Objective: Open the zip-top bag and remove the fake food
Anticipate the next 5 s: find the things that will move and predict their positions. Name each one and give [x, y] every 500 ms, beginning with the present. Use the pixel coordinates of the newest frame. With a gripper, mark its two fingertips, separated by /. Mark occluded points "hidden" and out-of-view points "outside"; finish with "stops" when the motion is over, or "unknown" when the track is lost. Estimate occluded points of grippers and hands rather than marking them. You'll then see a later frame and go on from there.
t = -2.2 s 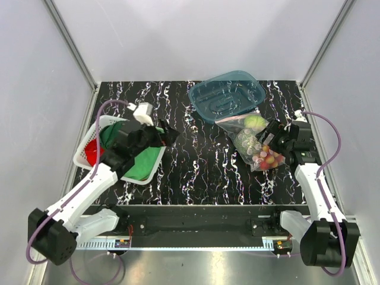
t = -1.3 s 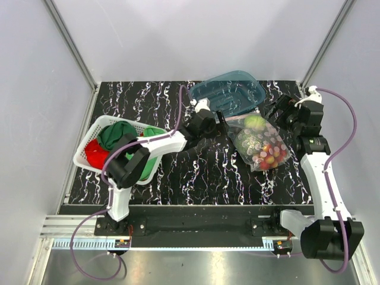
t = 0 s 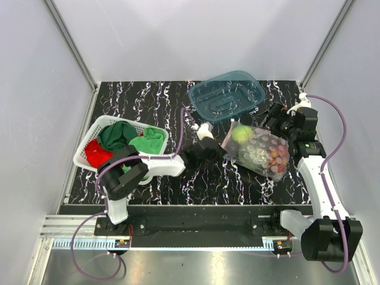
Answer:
clear zip-top bag: [256, 150] [260, 161] [260, 162] [260, 162] [259, 163] [252, 165] [232, 158] [215, 152] [216, 154] stops
light green cabbage: [242, 135] [242, 153] [242, 153] [242, 153] [241, 154] [237, 154] [222, 145] [210, 138] [214, 142] [215, 144] [214, 145]
dark purple round fruit: hidden [243, 176] [243, 176] [243, 176] [243, 177] [239, 178] [219, 171] [201, 165] [202, 168] [201, 169] [200, 170]
netted green melon: [255, 153] [265, 165] [265, 165] [265, 165] [265, 166] [260, 166] [238, 162] [220, 159] [219, 162] stops
red-orange fruit cluster: [277, 159] [286, 159] hidden hidden hidden hidden hidden [239, 151] stops
robot's left gripper: [225, 152]/[225, 152] [227, 188]/[242, 190] [202, 149]/[216, 146] [213, 145]/[223, 141] [220, 144]/[225, 142] [214, 146]/[214, 146] [209, 135]/[209, 135] [200, 117]/[200, 117] [207, 123]/[207, 123] [208, 123]/[208, 123] [201, 121]/[207, 126]
robot's right gripper: [256, 117]/[271, 124] [252, 126]/[267, 132] [235, 145]/[251, 148] [238, 148]/[255, 152] [240, 149]/[258, 154] [227, 156]/[245, 157] [214, 137]/[231, 133] [213, 135]/[222, 121] [207, 132]/[209, 121] [206, 129]/[206, 129] [206, 130]/[206, 130]

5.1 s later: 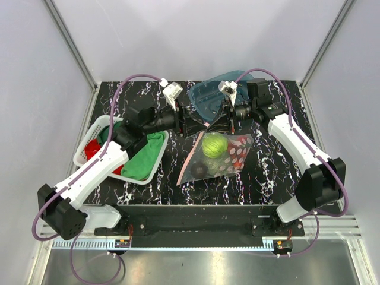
clear zip-top bag: [216, 156] [216, 156] [216, 154] [215, 151] [215, 148] [214, 152] [214, 152] [213, 153] [207, 158] [192, 167] [193, 175]
light green cabbage: [214, 145] [214, 145] [214, 143] [215, 139] [215, 136] [214, 140] [213, 140] [213, 140] [207, 143] [195, 152] [200, 159]
netted green melon: [217, 163] [217, 163] [217, 162] [216, 158] [215, 156] [214, 159] [214, 159] [214, 160] [207, 166] [192, 181] [195, 186]
red-orange fruit cluster: [239, 152] [239, 152] [239, 152] [236, 149] [234, 147] [232, 150] [232, 150] [231, 150] [214, 159] [173, 184] [171, 188]
robot's left gripper: [200, 121]/[206, 126] [204, 125]/[206, 126] [199, 138]/[199, 138] [198, 183]/[198, 183] [189, 175]/[200, 181] [182, 146]/[189, 147] [189, 148]/[196, 151] [193, 151]/[201, 154] [200, 156]/[200, 156] [199, 147]/[199, 147] [204, 152]/[204, 152]
robot's right gripper: [206, 130]/[206, 130] [206, 130]/[206, 130] [205, 127]/[205, 127] [208, 118]/[208, 118] [208, 119]/[208, 119] [206, 124]/[206, 124] [206, 124]/[206, 124] [205, 124]/[205, 124] [200, 126]/[200, 125] [203, 121]/[213, 119] [212, 137]/[214, 136]

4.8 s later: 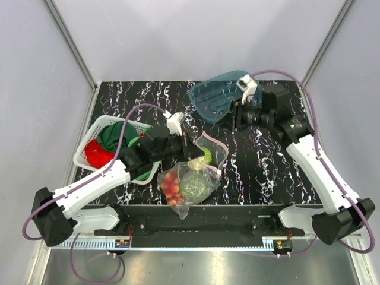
clear zip-top bag: [193, 175] [193, 175] [192, 174] [189, 171] [186, 170] [185, 170] [186, 170] [187, 171] [188, 175] stops
dark purple round fruit: hidden hidden hidden hidden [210, 169] [209, 169] [210, 168] [211, 169] [212, 179] stops
netted green melon: [195, 186] [196, 185] [196, 182] [193, 179] [188, 178] [187, 177] [188, 177] [190, 177] [190, 181] [187, 181] [187, 180]
red-orange fruit cluster: [171, 188] [172, 187] [173, 185] [171, 182] [167, 179] [165, 178] [166, 177] [167, 175] stops
robot's left gripper: [204, 152]/[204, 152] [206, 150]/[206, 150] [207, 145]/[207, 145] [202, 137]/[202, 137] [202, 139]/[202, 139] [204, 139]/[204, 139] [206, 137]/[206, 137] [208, 141]/[208, 141] [215, 152]/[215, 152] [215, 156]/[215, 156] [214, 152]/[214, 152]
robot's right gripper: [216, 124]/[219, 123] [205, 151]/[210, 150] [202, 154]/[212, 152] [205, 160]/[216, 157] [209, 161]/[211, 161] [201, 154]/[211, 152] [197, 155]/[211, 154] [202, 159]/[216, 157] [209, 176]/[219, 175] [209, 177]/[214, 176] [213, 171]/[216, 170]

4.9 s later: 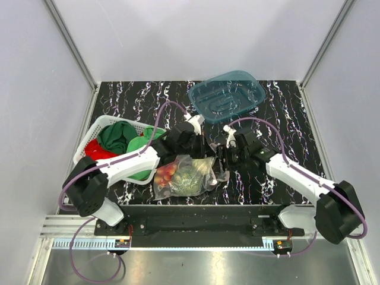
dark purple round fruit: [211, 181] [211, 180] [212, 180] [215, 175] [216, 167] [216, 157] [219, 138] [229, 104] [230, 107] hidden [239, 105]
robot's left gripper: [215, 154]/[215, 154] [215, 152]/[215, 152] [212, 157]/[212, 157] [211, 157]/[211, 157] [211, 156]/[211, 156] [206, 166]/[206, 166] [205, 165]/[205, 165] [209, 158]/[209, 158] [207, 155]/[207, 155] [208, 150]/[208, 150] [213, 150]/[213, 150]
robot's right gripper: [212, 171]/[220, 169] [209, 174]/[212, 174] [206, 182]/[215, 182] [205, 182]/[211, 182] [211, 166]/[220, 165] [210, 160]/[220, 159] [216, 132]/[226, 131] [226, 98]/[236, 99] [222, 97]/[238, 99] [217, 125]/[234, 129] [219, 158]/[224, 159]

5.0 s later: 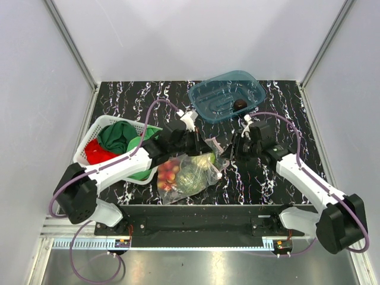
clear zip-top bag: [191, 173] [193, 175] [194, 175] [194, 174] [194, 175] [193, 175] [191, 176] [190, 175] [190, 172] [189, 169] [196, 163]
light green cabbage: [203, 159] [206, 161] [205, 161] [206, 160] [207, 161] [205, 161] [203, 162] [203, 160] [204, 157] [206, 154] [214, 139]
netted green melon: [191, 179] [194, 179] [195, 179] [195, 178] [195, 179] [194, 179] [192, 180] [191, 180] [192, 177] [192, 174] [199, 168]
red-orange fruit cluster: [168, 175] [172, 174] [172, 174] [172, 175] [172, 175] [170, 175] [168, 177] [167, 178] [169, 178] [170, 177] [177, 172]
robot's left gripper: [212, 150]/[212, 150] [220, 151]/[220, 151] [219, 151]/[219, 151] [220, 151]/[220, 151] [222, 154]/[222, 154] [221, 155]/[221, 155] [221, 154]/[221, 154] [215, 158]/[215, 158] [213, 158]/[213, 158] [206, 140]/[206, 140] [204, 138]/[204, 138]
robot's right gripper: [221, 156]/[226, 157] [210, 157]/[218, 160] [208, 157]/[218, 164] [209, 156]/[219, 163] [213, 157]/[222, 162] [208, 157]/[218, 163] [206, 154]/[217, 156] [200, 160]/[209, 162] [200, 161]/[203, 162] [208, 151]/[209, 151] [218, 142]/[219, 142]

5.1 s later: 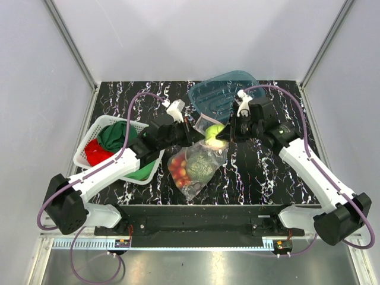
clear zip-top bag: [197, 162] [199, 164] [199, 162] [199, 162] [199, 162] [202, 160] [203, 161] [204, 164] [203, 166] [200, 168] [199, 168]
light green cabbage: [216, 136] [216, 116] [224, 98] [226, 95] [213, 107] [208, 106] [209, 106] [210, 109] stops
netted green melon: [200, 167] [204, 168] [204, 169] [202, 170] [202, 171] [203, 170] [206, 169] [208, 168] [210, 167] [209, 166] [207, 164]
red-orange fruit cluster: [179, 171] [181, 170] [181, 170] [180, 171] [180, 171] [182, 169] [185, 168] [187, 168] [187, 169] [185, 174] [184, 175]
robot's left gripper: [204, 137]/[204, 137] [204, 141]/[204, 141] [203, 144]/[203, 144] [206, 146]/[206, 146] [208, 144]/[208, 144] [209, 139]/[209, 139] [212, 140]/[212, 140] [222, 140]/[222, 140] [223, 142]/[223, 142] [229, 145]/[229, 145] [219, 138]/[224, 139]
robot's right gripper: [220, 137]/[221, 137] [215, 125]/[222, 124] [228, 92]/[235, 93] [228, 92]/[238, 97] [228, 90]/[242, 96] [226, 107]/[240, 113] [219, 133]/[223, 133] [207, 146]/[210, 146] [203, 145]/[209, 145] [198, 142]/[204, 143] [195, 144]/[200, 144]

